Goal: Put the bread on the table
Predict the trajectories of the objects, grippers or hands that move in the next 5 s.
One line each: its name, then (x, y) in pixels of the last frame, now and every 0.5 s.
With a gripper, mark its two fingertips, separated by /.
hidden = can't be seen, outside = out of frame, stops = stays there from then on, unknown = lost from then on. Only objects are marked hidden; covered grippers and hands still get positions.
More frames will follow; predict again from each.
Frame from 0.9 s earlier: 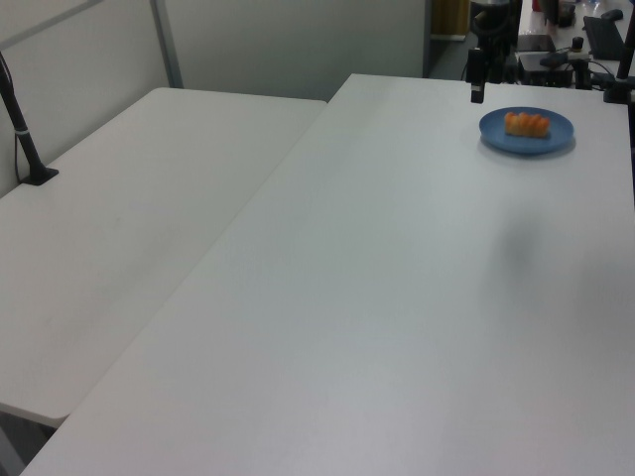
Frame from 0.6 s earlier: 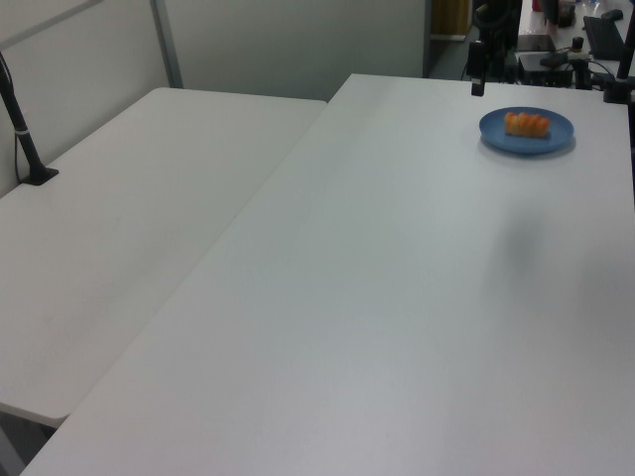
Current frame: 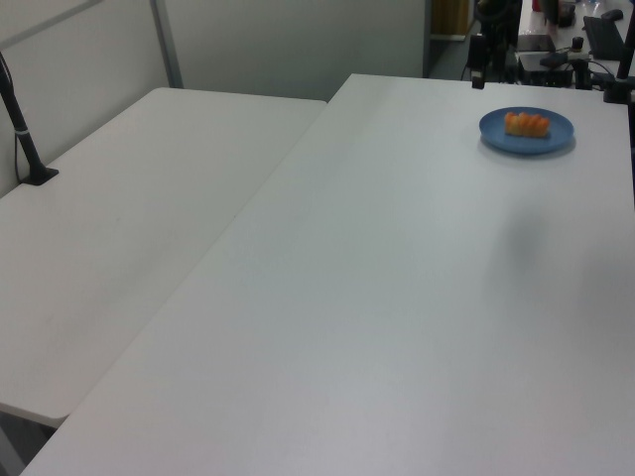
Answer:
golden bread roll: (527, 125) (527, 125) (527, 125) (527, 125) (527, 125) (527, 122) (524, 103) (486, 82) (444, 93) (402, 150) (384, 186)
gripper: (496, 72)/(477, 89) (521, 61)/(508, 77) (529, 83)/(517, 101) (535, 102)/(524, 121) (530, 118)/(523, 131) (526, 124)/(525, 127) (524, 103)/(523, 106) (485, 83)/(483, 85) (443, 92)/(442, 94) (404, 149)/(403, 151) (382, 189)/(381, 191)

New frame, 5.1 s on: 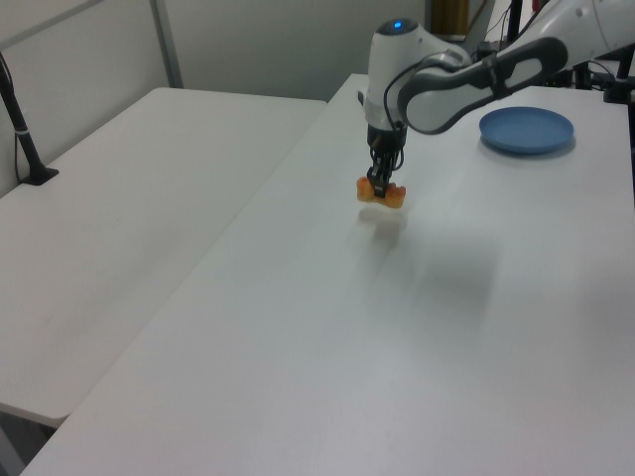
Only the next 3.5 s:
gripper: (382, 194)/(380, 197) (382, 196)/(371, 211) (382, 200)/(370, 220) (384, 193)/(370, 220) (381, 174)/(365, 200) (422, 109)/(400, 130) (468, 87)/(449, 105) unknown

